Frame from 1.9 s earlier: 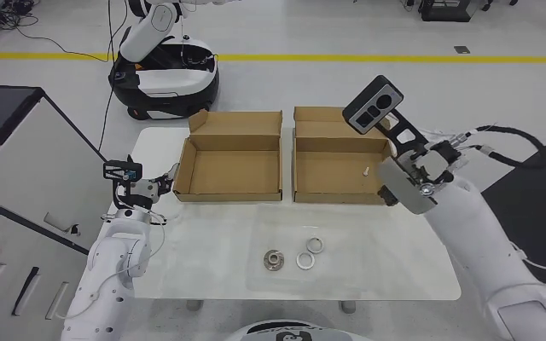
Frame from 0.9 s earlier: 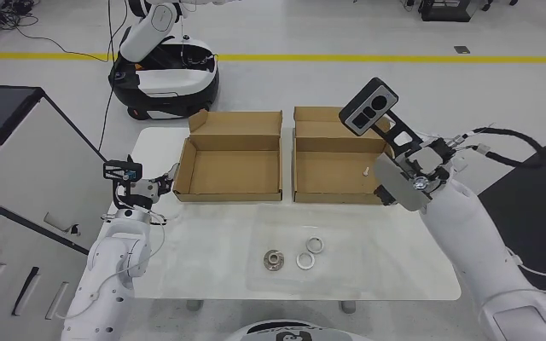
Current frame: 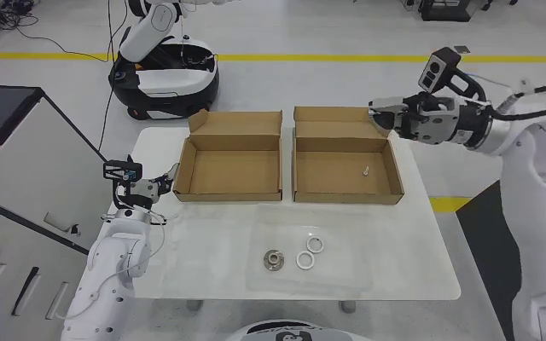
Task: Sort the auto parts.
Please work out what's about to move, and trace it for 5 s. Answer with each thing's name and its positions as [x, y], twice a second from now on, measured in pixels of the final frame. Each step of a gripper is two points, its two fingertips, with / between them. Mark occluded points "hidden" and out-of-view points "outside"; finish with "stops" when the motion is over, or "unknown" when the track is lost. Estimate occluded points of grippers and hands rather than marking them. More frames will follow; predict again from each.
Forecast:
small silver bolt: [372, 112] [349, 101] [340, 121] hidden hidden [338, 165] stops
robot's right gripper: [366, 113]/[366, 114] [350, 100]/[350, 100] [341, 121]/[342, 121] [342, 139]/[342, 139] [342, 153]/[342, 153] [341, 162]/[341, 162] [336, 165]/[341, 166] [321, 154]/[357, 159] [310, 135]/[348, 150] [333, 143]/[357, 170] [389, 146]/[376, 185]

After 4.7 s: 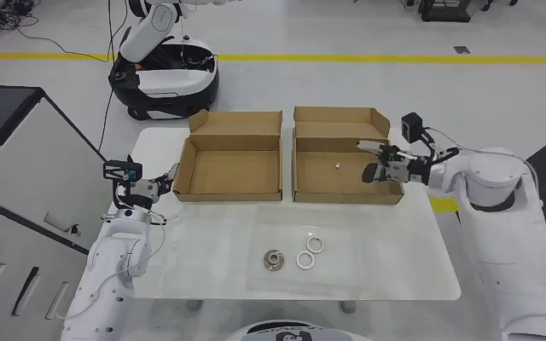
robot's left gripper: [126, 159]/[181, 166] [126, 159]/[181, 166] [126, 157]/[182, 165] [155, 136]/[212, 165] [223, 137]/[263, 187] [284, 153]/[306, 211] [315, 177]/[330, 236] [324, 202]/[336, 262] [326, 215]/[334, 266] [320, 222]/[325, 263] [319, 227]/[317, 256]
robot's right gripper: [356, 143]/[364, 177] [407, 148]/[386, 186] stops

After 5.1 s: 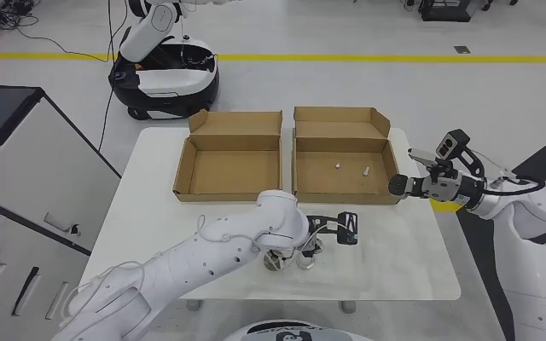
silver metal ring: [315, 245] [315, 245] [315, 246] [315, 247] [316, 249] [317, 251] [317, 251] [317, 252] [319, 250] [326, 241] [326, 221]
robot's left gripper: [319, 227]/[318, 254] [323, 226]/[322, 252] [321, 228]/[320, 252] [317, 227]/[317, 250] [318, 234]/[317, 257] [316, 230]/[316, 252] [316, 234]/[316, 253] [318, 237]/[318, 254] [317, 244]/[317, 245] [326, 233]/[326, 233] [333, 217]/[333, 217]

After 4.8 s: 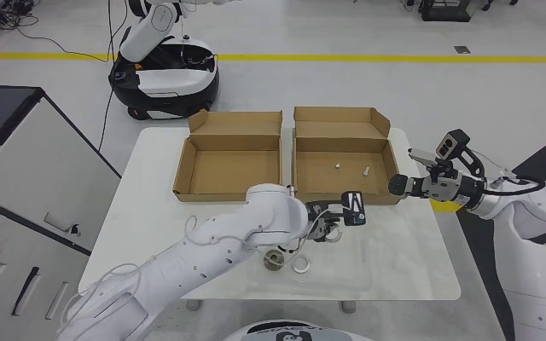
silver metal ring: [332, 233] [318, 204] [297, 180] [252, 177] [212, 190] [182, 197] [161, 200] [138, 201] [121, 194] [135, 192] [126, 195]
robot's left gripper: [331, 223]/[331, 224] [331, 198]/[331, 199] [296, 168]/[296, 169] [245, 162]/[246, 163] [201, 174]/[202, 176] [166, 179]/[167, 180] [139, 183]/[140, 184] [139, 182]/[139, 183] [104, 171]/[104, 172] [144, 168]/[144, 170] [102, 174]/[102, 176]

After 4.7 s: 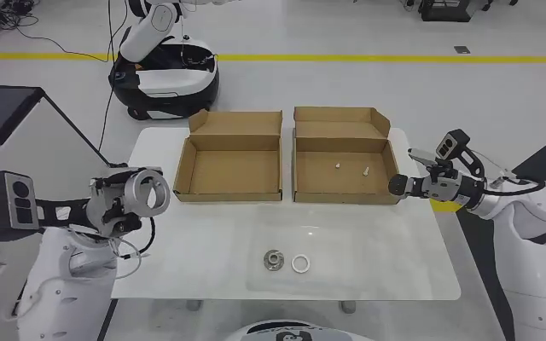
silver metal ring: [147, 194] [113, 196] [108, 196] [110, 197] [145, 182] [227, 145] [275, 123] [279, 130] [265, 151] [261, 160] [257, 166]
robot's left gripper: [145, 172]/[145, 174] [92, 173]/[93, 175] [135, 174]/[136, 176] [111, 174]/[112, 176] [140, 152]/[140, 153] [237, 113]/[238, 114] [277, 110]/[277, 111] [273, 123]/[273, 123] [263, 146]/[263, 147] [261, 156]/[261, 156] [255, 161]/[255, 162]

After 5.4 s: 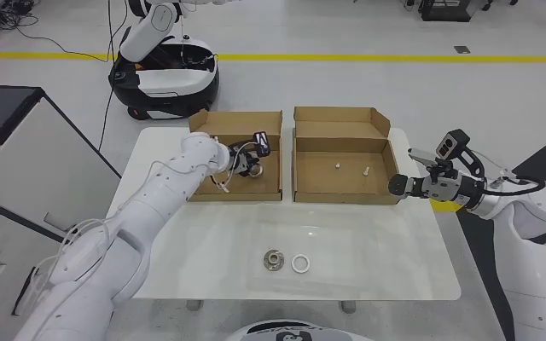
robot's left gripper: [254, 164]/[255, 165] [250, 137]/[259, 173] [270, 126]/[276, 172] [292, 151]/[298, 206] [303, 174]/[311, 231] [306, 183]/[312, 242] [319, 207]/[321, 268] [321, 228]/[321, 274] [310, 238]/[311, 273] [305, 242]/[306, 269] [301, 244]/[302, 268]

